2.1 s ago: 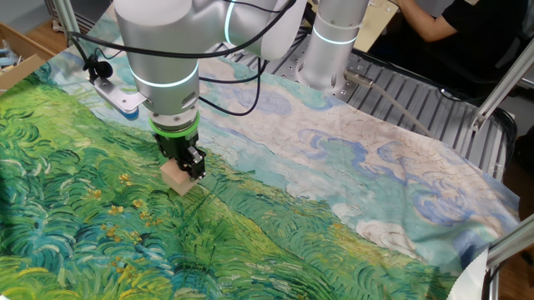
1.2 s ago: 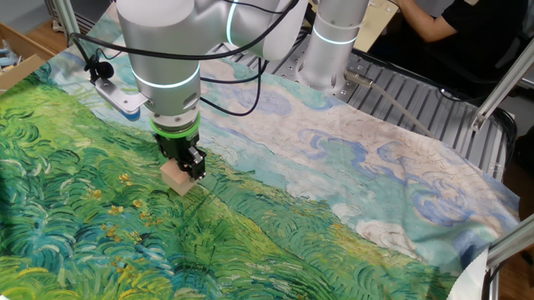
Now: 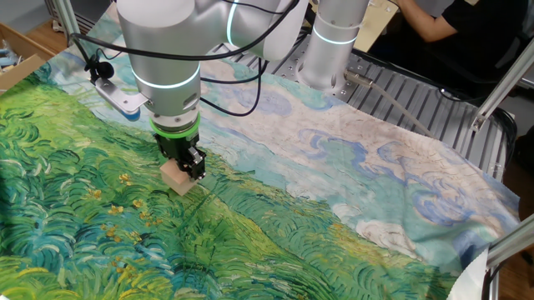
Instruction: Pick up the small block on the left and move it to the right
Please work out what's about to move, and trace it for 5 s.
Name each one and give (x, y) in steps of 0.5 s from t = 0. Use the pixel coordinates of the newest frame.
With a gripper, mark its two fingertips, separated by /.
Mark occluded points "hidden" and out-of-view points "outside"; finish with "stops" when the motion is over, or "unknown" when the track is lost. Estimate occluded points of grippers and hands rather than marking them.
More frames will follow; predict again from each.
gripper: (194, 177)/(176, 163) (194, 177)/(176, 163) (194, 177)/(176, 163) (194, 177)/(176, 163) (197, 181)/(173, 156) (199, 181)/(172, 153) (200, 177)/(172, 149) (201, 163)/(172, 135) (202, 150)/(171, 122) (201, 145)/(171, 117) (198, 145)/(175, 120)

